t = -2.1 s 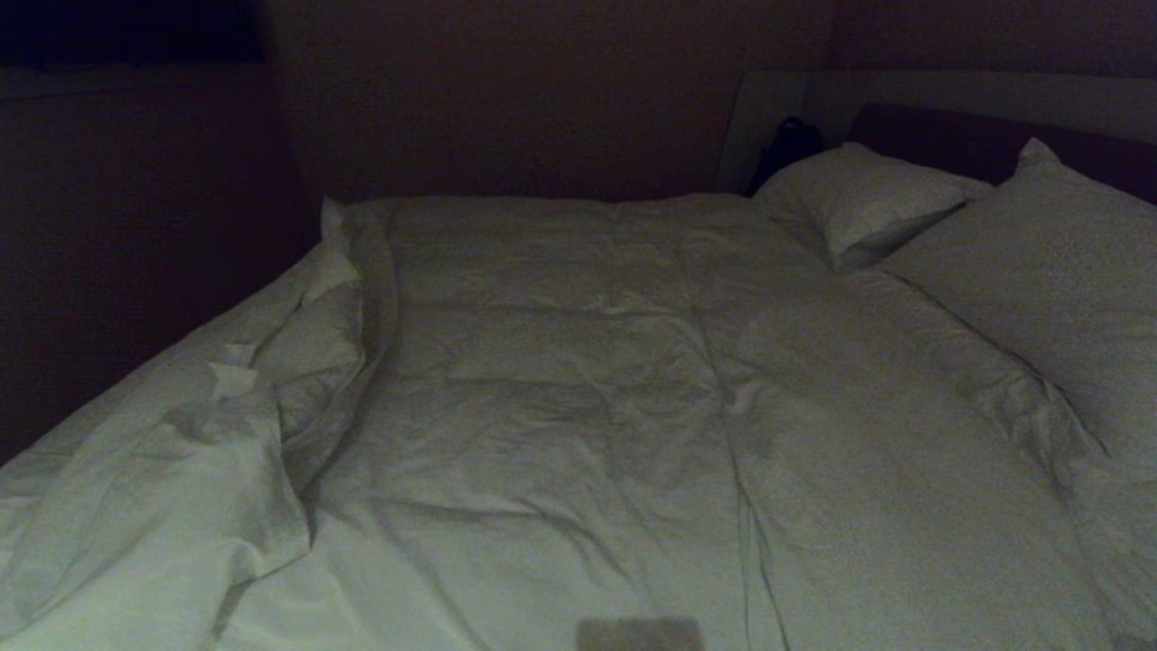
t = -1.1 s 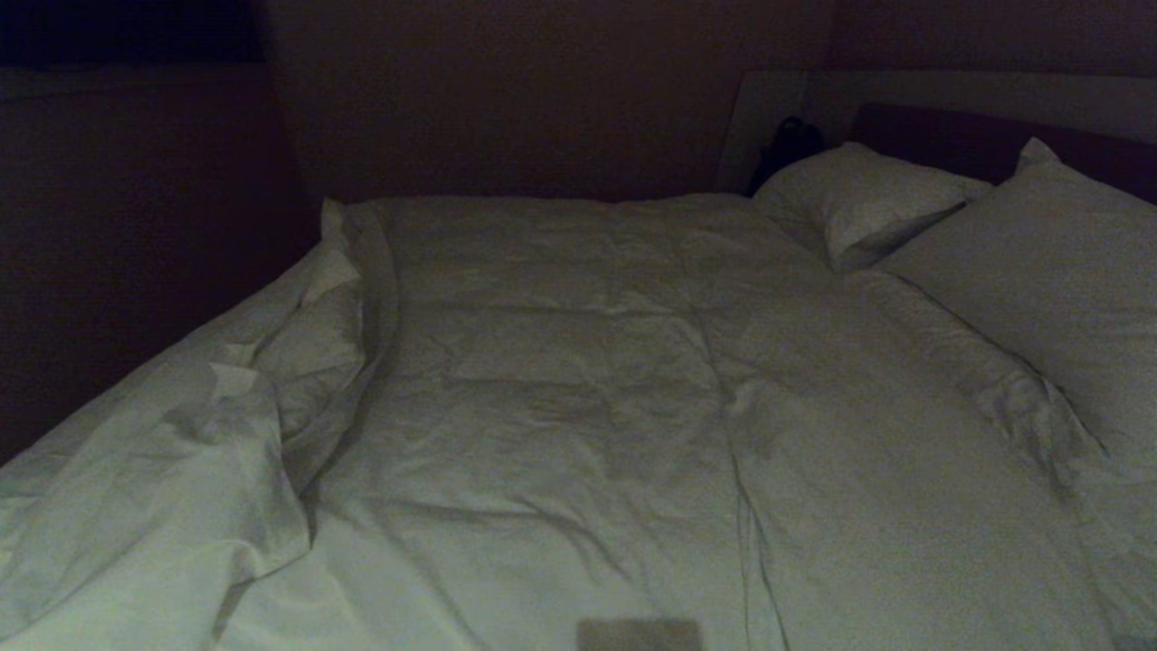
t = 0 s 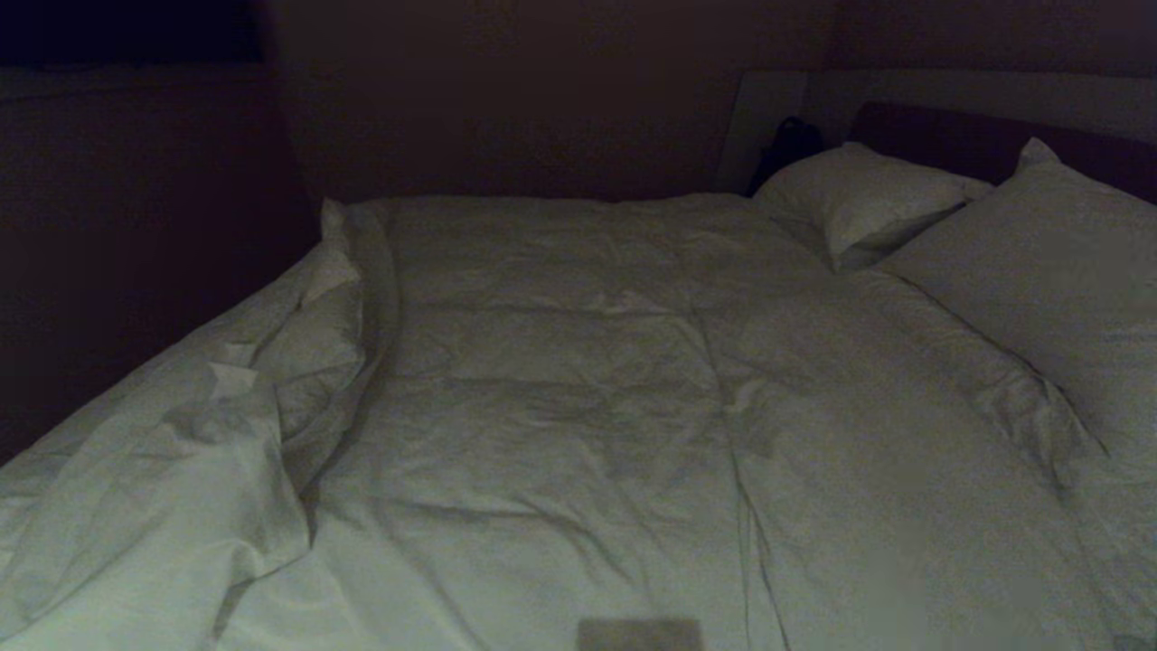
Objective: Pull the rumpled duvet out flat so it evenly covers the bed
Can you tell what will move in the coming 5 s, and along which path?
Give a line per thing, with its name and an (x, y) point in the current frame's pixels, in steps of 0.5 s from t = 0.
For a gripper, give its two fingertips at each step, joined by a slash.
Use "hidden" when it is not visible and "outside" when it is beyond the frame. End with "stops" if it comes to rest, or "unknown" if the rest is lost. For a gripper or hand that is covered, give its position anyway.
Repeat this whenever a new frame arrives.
white duvet: (539, 452) (539, 452) (548, 433) (557, 416) stops
robot's left gripper: outside outside outside outside outside outside outside outside outside outside (141, 550)/(144, 550)
robot's right gripper: outside outside outside outside outside outside outside (1127, 549)/(1128, 549) (1052, 569)/(1053, 569) (1018, 649)/(1018, 649) (996, 614)/(996, 615)

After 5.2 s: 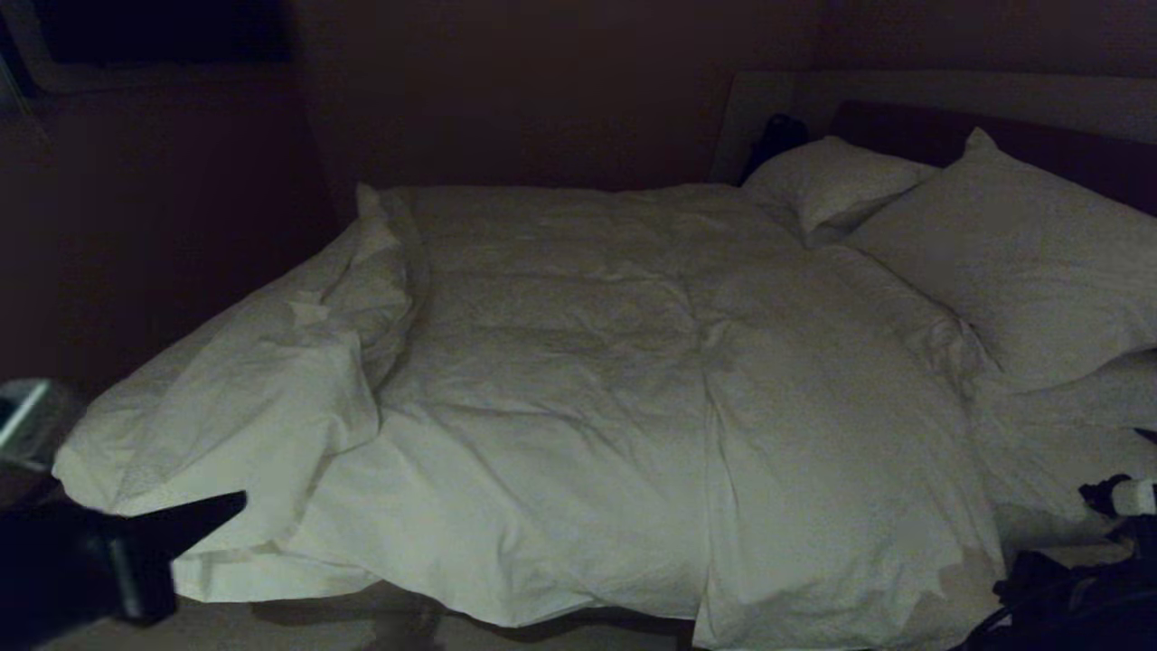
robot's left gripper: (249, 493)/(252, 493) (465, 477)/(467, 477) (554, 502)/(556, 503) (583, 507)/(585, 508) (603, 508)/(605, 510) (608, 507)/(610, 508) (611, 500)/(612, 501) (611, 498)/(613, 499) (611, 494)/(613, 495) (614, 488)/(616, 489) (615, 465)/(617, 466)
robot's right gripper: (994, 594)/(995, 595) (993, 602)/(994, 602) (985, 607)/(1031, 635) (1050, 610)/outside (1011, 630)/outside (960, 629)/(1029, 645) (950, 592)/(1018, 599) (943, 580)/(978, 581) (949, 574)/(950, 574) (948, 562)/(949, 562) (944, 395)/(945, 395)

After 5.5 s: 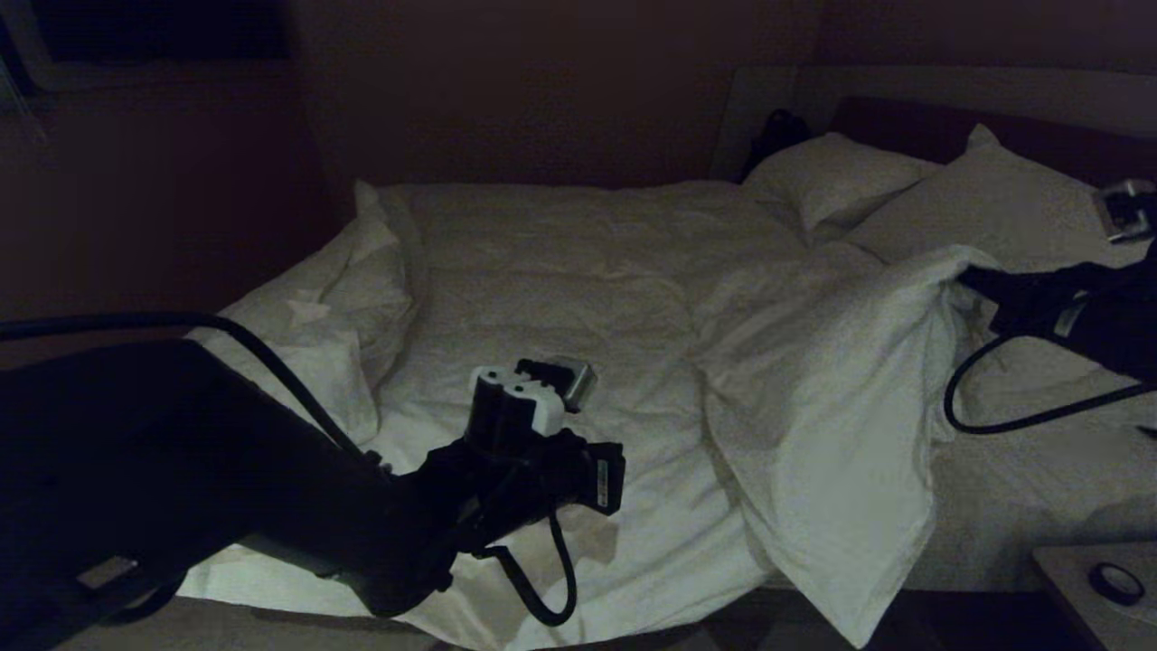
white duvet: (539, 401) (523, 403) (509, 404) (504, 400) (497, 400) stops
robot's left gripper: (618, 445)/(621, 445) (627, 430)/(629, 430) (677, 457)/(679, 457) (688, 497)/(690, 498) (707, 509)/(710, 510) (730, 504)/(733, 504) (711, 521)/(738, 532) (662, 492)/(722, 535) (636, 448)/(700, 502) (633, 434)/(698, 493) (640, 451)/(703, 517)
robot's right gripper: (947, 271)/(948, 271) (874, 291)/(875, 291) (831, 322)/(831, 322) (842, 288)/(842, 288) (836, 279)/(837, 280) (824, 290)/(824, 291) (830, 280)/(831, 280) (838, 266)/(839, 266) (840, 263)/(841, 264) (841, 262)/(842, 263) (851, 244)/(852, 245)

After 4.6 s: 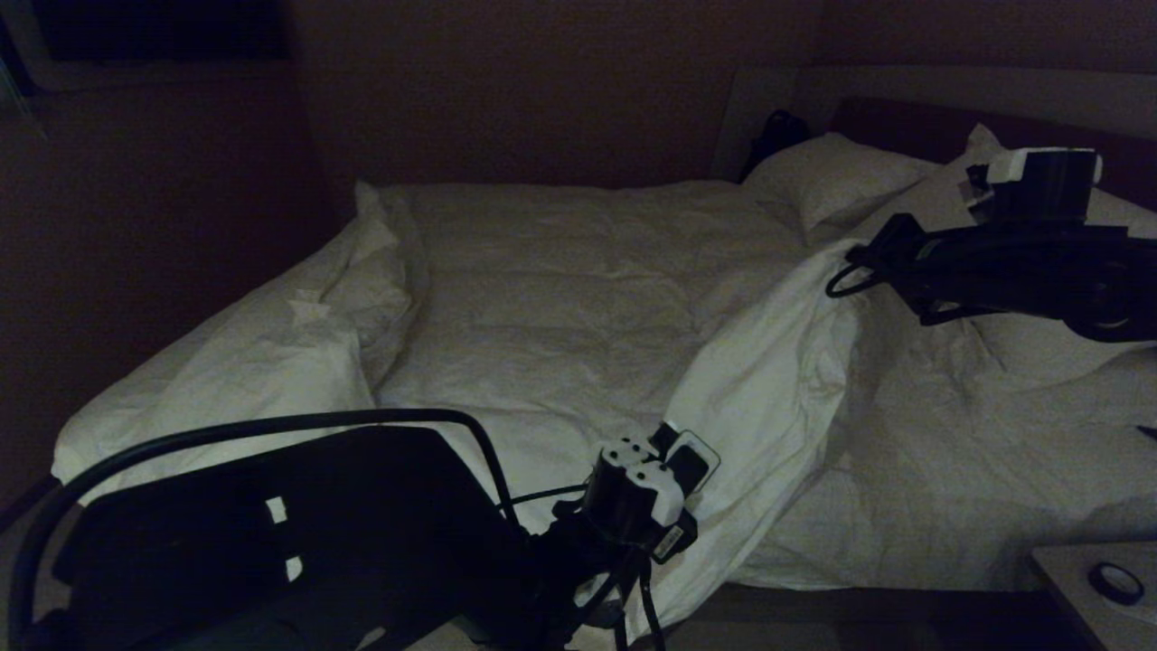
robot's left gripper: (633, 440)/(697, 500) (642, 445)/(705, 512) (648, 422)/(712, 487) (667, 428)/(731, 499) (675, 425)/(740, 497) (679, 421)/(746, 493) (686, 417)/(754, 489) (691, 416)/(752, 478) (717, 442)/(724, 449) (694, 406)/(697, 408) (672, 380)/(674, 381)
robot's right gripper: (843, 258)/(844, 258) (852, 244)/(852, 245) (847, 246)/(848, 247) (847, 244)/(847, 244) (846, 240)/(847, 241) (840, 241)/(841, 241) (827, 245)/(828, 246) (830, 237)/(830, 238) (834, 231)/(834, 232) (834, 232)/(834, 232) (826, 238)/(835, 250)

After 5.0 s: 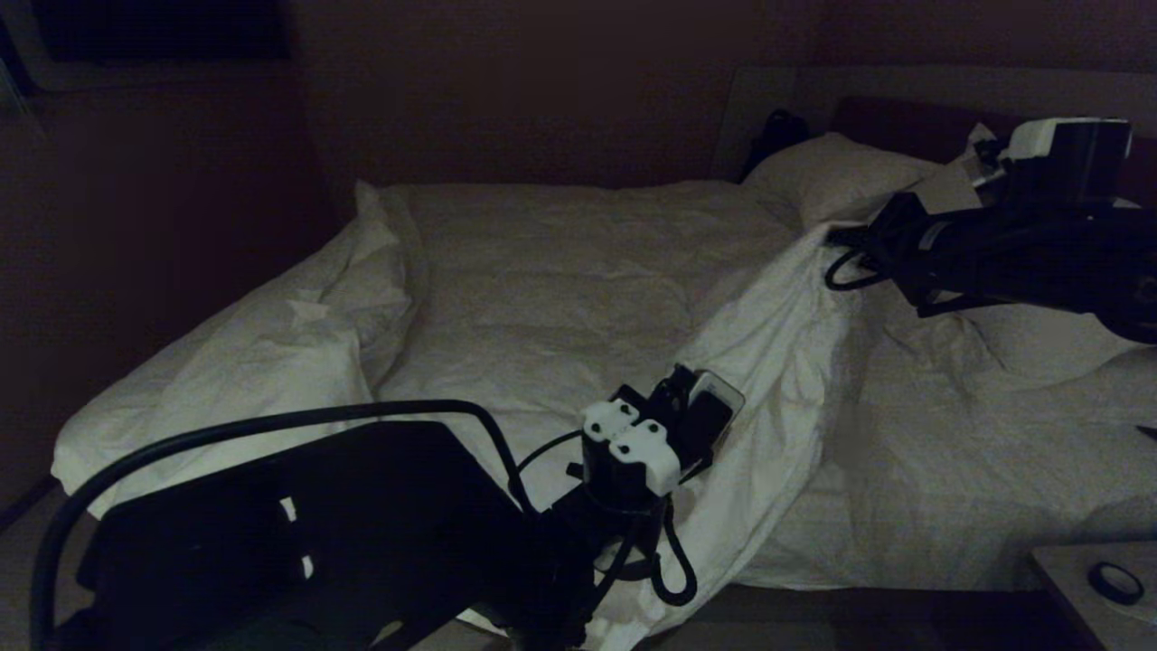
white duvet: (492, 398) (529, 411) (522, 408) (516, 407) stops
robot's left gripper: (672, 380)/(674, 381) (670, 346)/(672, 347) (639, 269)/(641, 270) (641, 243)/(643, 244) (654, 208)/(656, 209) (683, 184)/(685, 185) (702, 172)/(704, 173) (732, 146)/(734, 147) (739, 168)/(742, 169) (767, 155)/(770, 156) (842, 140)/(846, 142)
robot's right gripper: (826, 238)/(835, 250) (821, 234)/(856, 270) (835, 290)/(892, 321) (889, 422)/(966, 426) (893, 463)/(925, 452) (873, 470)/(874, 469) (840, 472)/(841, 472) (805, 498)/(805, 498) (798, 464)/(814, 446) (792, 473)/(820, 431) (781, 477)/(813, 426)

